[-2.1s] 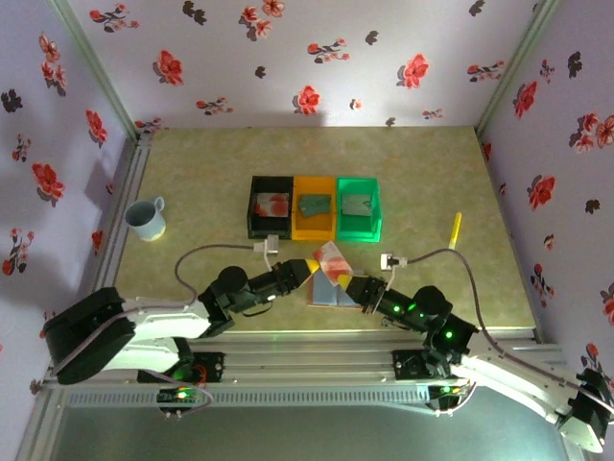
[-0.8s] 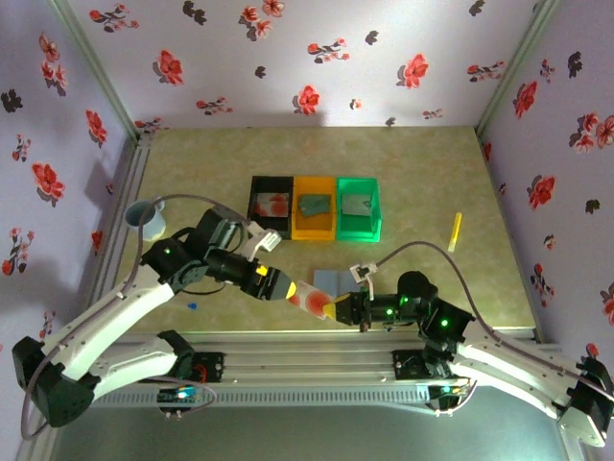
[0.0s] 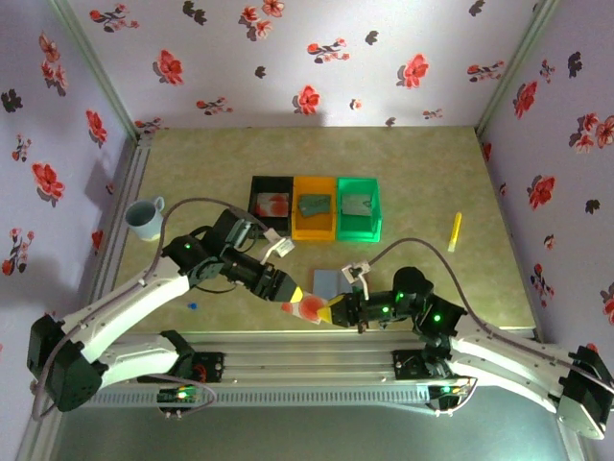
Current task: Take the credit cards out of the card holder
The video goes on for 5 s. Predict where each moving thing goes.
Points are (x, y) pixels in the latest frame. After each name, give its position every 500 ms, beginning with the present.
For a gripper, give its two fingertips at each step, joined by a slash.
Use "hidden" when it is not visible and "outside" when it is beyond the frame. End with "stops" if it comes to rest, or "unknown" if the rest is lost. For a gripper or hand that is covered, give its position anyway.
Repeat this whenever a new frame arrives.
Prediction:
red and white credit card: (304, 307) (302, 307) (302, 304) (292, 291) (271, 260) (264, 231) (264, 209) (264, 206) (268, 206) stops
robot's left gripper: (293, 294)/(301, 298) (297, 297)/(300, 299) (300, 298)/(300, 298) (286, 283)/(286, 283) (264, 256)/(264, 256) (259, 228)/(259, 228) (262, 206)/(262, 206) (263, 201)/(263, 201) (269, 201)/(269, 201) (272, 204)/(272, 204) (274, 206)/(274, 206)
robot's right gripper: (320, 312)/(320, 312) (317, 312)/(317, 312) (319, 309)/(319, 309) (323, 296)/(331, 286) (335, 275)/(358, 260) (370, 253)/(405, 243) (394, 252)/(433, 245) (400, 257)/(439, 249) stops

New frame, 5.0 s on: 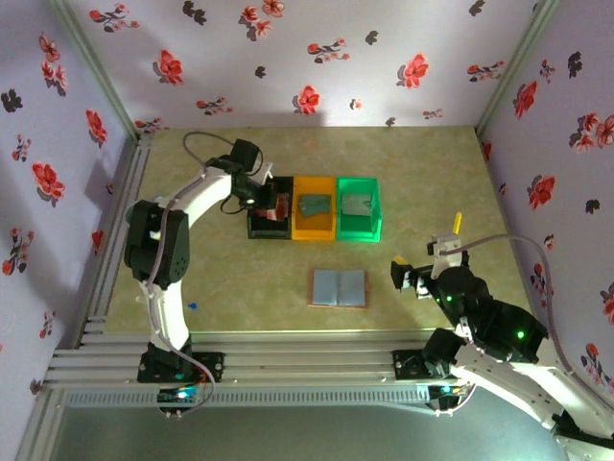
robot's left gripper: (274, 206)/(274, 206) (275, 206)/(275, 206) (276, 204)/(276, 204) (275, 204)/(275, 204) (274, 204)/(276, 204) (270, 202)/(275, 202) (266, 195)/(272, 195) (258, 180)/(269, 180) (227, 155)/(261, 157) (195, 170)/(232, 171) (182, 200)/(220, 197)

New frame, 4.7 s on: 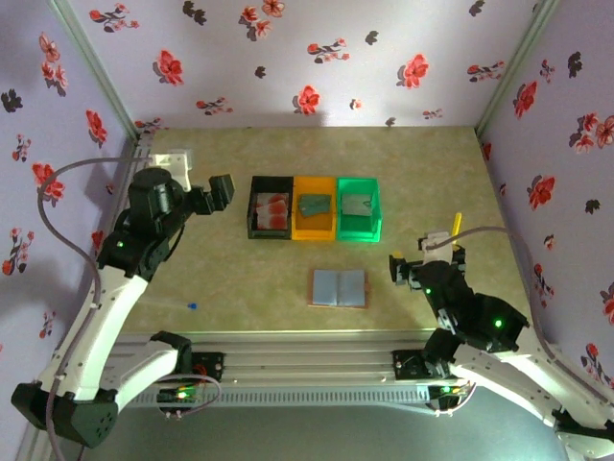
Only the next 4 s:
robot's left gripper: (187, 177)/(225, 176) (180, 212)/(218, 208) (179, 232)/(215, 228) (173, 234)/(210, 228) (169, 238)/(205, 230) (156, 233)/(191, 222) (157, 227)/(190, 218) (164, 216)/(198, 211) (165, 215)/(198, 210)
robot's right gripper: (400, 252)/(440, 246) (401, 244)/(442, 241) (415, 228)/(453, 234) (416, 225)/(451, 231) (416, 218)/(449, 224) (418, 210)/(451, 218) stops

